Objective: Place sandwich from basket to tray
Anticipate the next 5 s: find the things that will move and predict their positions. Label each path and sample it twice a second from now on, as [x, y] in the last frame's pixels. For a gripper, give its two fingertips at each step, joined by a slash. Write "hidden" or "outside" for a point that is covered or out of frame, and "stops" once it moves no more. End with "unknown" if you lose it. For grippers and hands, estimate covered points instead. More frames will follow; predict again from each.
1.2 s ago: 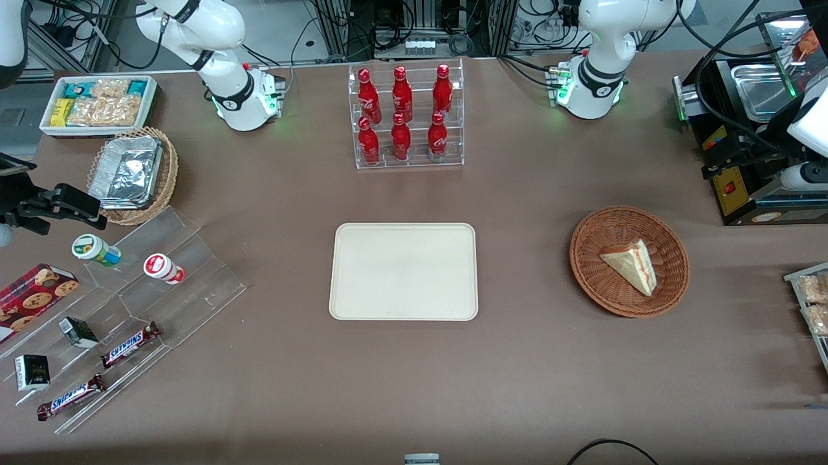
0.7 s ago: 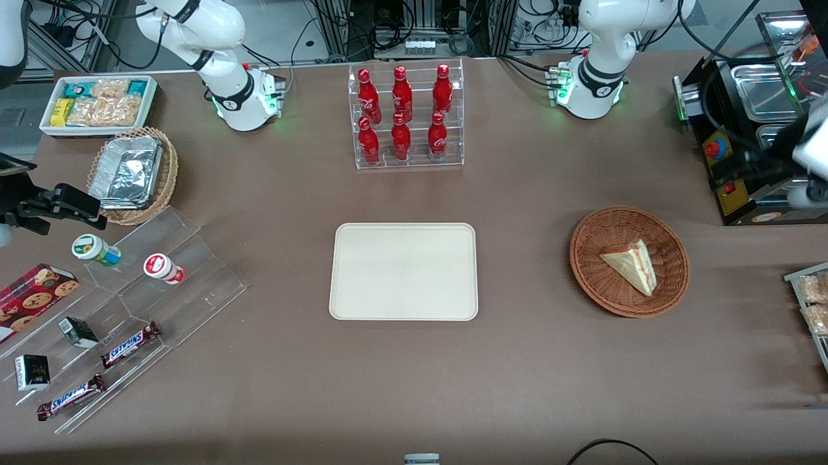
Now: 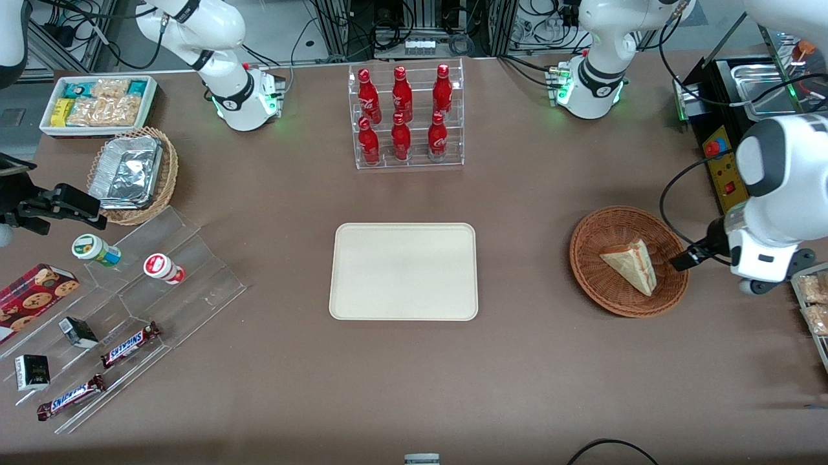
triangular sandwich: [631, 266] [631, 266] [631, 266] [631, 266] [630, 262] [617, 251] [547, 242] [484, 237] [468, 253] [451, 268] [444, 275]
gripper: [675, 263]/[708, 241] [656, 268]/[678, 240] [639, 266]/[657, 238] [628, 263]/[645, 237] [627, 258]/[634, 248] [621, 233]/[625, 228] [544, 206]/[550, 203] [476, 211]/[483, 210] [450, 240]/[456, 240] [441, 256]/[446, 256] [439, 259]/[450, 257]

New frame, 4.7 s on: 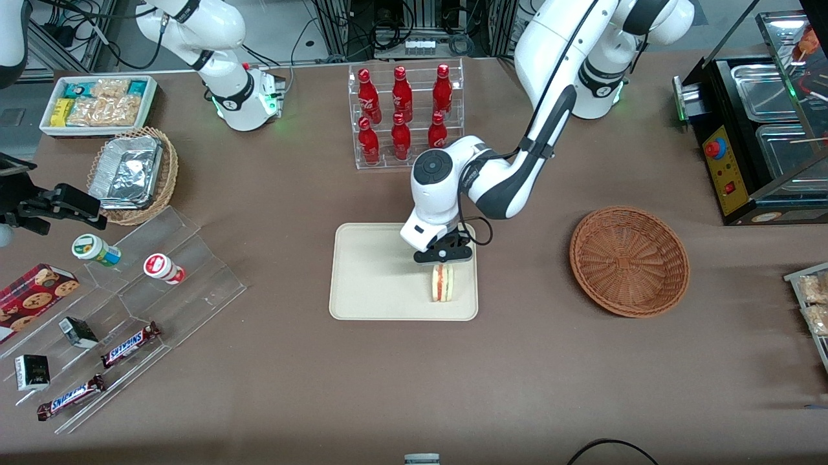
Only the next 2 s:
gripper: [441, 257]/[446, 257] [434, 262]/[455, 258] [460, 232]/[502, 219] [548, 211]/[596, 199] [649, 178]/[700, 169]

